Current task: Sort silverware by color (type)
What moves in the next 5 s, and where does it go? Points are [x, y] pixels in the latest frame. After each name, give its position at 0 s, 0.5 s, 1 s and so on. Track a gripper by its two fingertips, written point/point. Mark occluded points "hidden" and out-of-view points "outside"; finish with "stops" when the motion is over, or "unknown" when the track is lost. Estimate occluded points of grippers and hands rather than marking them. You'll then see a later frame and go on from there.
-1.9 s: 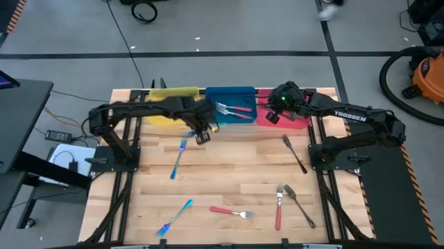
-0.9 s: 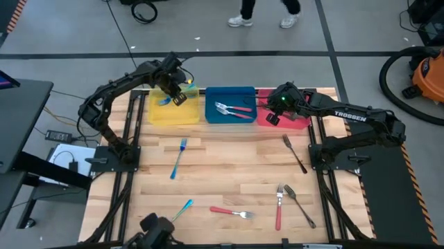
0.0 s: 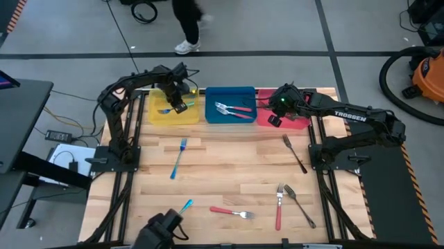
robot's left gripper: [178, 107]/[179, 108] [179, 107]/[179, 108] [179, 106]/[180, 109] [187, 108]/[189, 111] [204, 140]/[204, 143] [221, 164]/[220, 168] [233, 191]/[231, 195] [237, 199]/[235, 204] [235, 211]/[234, 216] stops

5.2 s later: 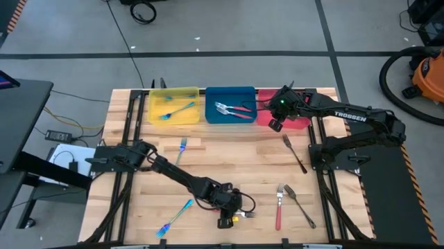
pink-handled fork: [233, 212] [233, 205] [233, 199] [232, 188] [230, 176] [229, 165] [228, 164] [228, 163] [226, 141] [223, 120] [222, 110]
robot's left gripper: [234, 207]/[234, 213] [232, 199]/[232, 203] [232, 195]/[232, 196] [232, 178]/[232, 178] [227, 171]/[227, 171] [225, 169]/[224, 171] [225, 168]/[224, 172] [225, 167]/[225, 168] [223, 149]/[223, 150] [217, 123]/[217, 124] [214, 102]/[214, 103]

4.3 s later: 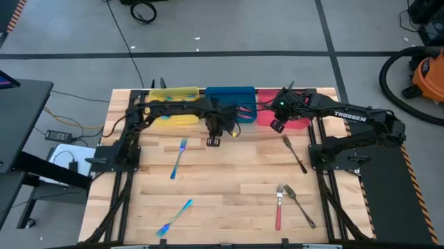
pink-handled fork: [224, 124] [222, 114] [221, 104] [221, 102] [223, 105] [225, 109] [227, 111] stops
robot's left gripper: [220, 134]/[219, 135] [214, 109]/[213, 110] [216, 100]/[216, 101] [227, 92]/[226, 93] [227, 100]/[227, 101] [228, 106]/[227, 108] [227, 105]/[226, 109] [228, 100]/[228, 104] [230, 108]/[229, 111] [229, 112]/[228, 116] [226, 114]/[225, 118]
robot's right gripper: [275, 115]/[277, 112] [276, 115]/[278, 111] [276, 113]/[279, 110] [277, 105]/[280, 102] [276, 106]/[278, 103] [273, 110]/[276, 107] [273, 112]/[276, 109] [282, 131]/[285, 128] [287, 158]/[290, 155] [295, 179]/[299, 176] [297, 205]/[303, 199]

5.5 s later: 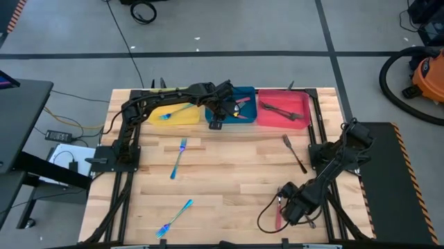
dark metal fork: [300, 206] [300, 206] [300, 200] [301, 184] [301, 169] [298, 147] [293, 121] [287, 102] [284, 108] stops
robot's left gripper: [226, 114]/[225, 118] [226, 114]/[225, 118] [226, 114]/[225, 118] [226, 114]/[225, 118] [222, 116]/[221, 120] [222, 117]/[221, 120] [222, 120]/[221, 124] [210, 125]/[210, 129] [202, 126]/[202, 129] [198, 127]/[198, 130] [192, 132]/[193, 136]
robot's right gripper: [296, 209]/[302, 204] [294, 200]/[300, 195] [293, 200]/[297, 198] [296, 197]/[296, 196] [300, 176]/[301, 176] [301, 131]/[301, 131] [287, 100]/[287, 100] [282, 98]/[283, 98] [278, 106]/[279, 106] [277, 108]/[279, 105] [275, 104]/[278, 101]

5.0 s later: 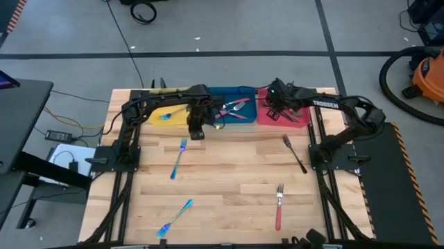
iridescent blue fork: [174, 219] [174, 219] [174, 219] [174, 219] [174, 219] [174, 219] [175, 219] [181, 214] [182, 196] [183, 171] [181, 153]
robot's left gripper: [192, 132]/[193, 136] [186, 153]/[186, 156] [177, 173]/[179, 177] [181, 198]/[183, 202] [178, 214]/[181, 217] [176, 216]/[179, 219] [176, 216]/[176, 216] [183, 212]/[183, 212] [185, 194]/[185, 194] [187, 170]/[187, 170] [184, 153]/[184, 153]
robot's right gripper: [275, 104]/[278, 101] [271, 104]/[274, 100] [268, 107]/[271, 103] [268, 108]/[270, 105] [268, 109]/[271, 106] [269, 110]/[271, 107] [268, 111]/[270, 108] [268, 111]/[270, 108] [269, 113]/[271, 109] [272, 115]/[274, 112] [273, 114]/[275, 110]

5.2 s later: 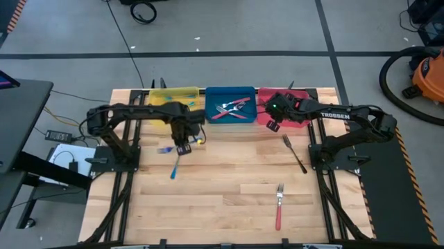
iridescent blue fork: [180, 145] [178, 119] [176, 98] [178, 102] [179, 103] [179, 102] [181, 104] stops
dark metal fork: [295, 154] [295, 154] [295, 154] [295, 154] [295, 154] [295, 154] [295, 154] [295, 154] [295, 154] [294, 154] [285, 131]
robot's left gripper: [182, 145]/[182, 145] [181, 117]/[181, 117] [177, 99]/[177, 99] [179, 101]/[179, 101] [180, 101]/[180, 103] [184, 103]/[185, 106] [194, 112]/[194, 115] [198, 119]/[198, 123] stops
robot's right gripper: [273, 113]/[275, 110] [273, 104]/[275, 101] [274, 104]/[276, 100] [273, 104]/[276, 101] [271, 106]/[274, 104] [277, 114]/[280, 110] [291, 140]/[296, 137] [292, 153]/[297, 150] [290, 153]/[294, 150] [291, 151]/[291, 150] [282, 130]/[282, 129]

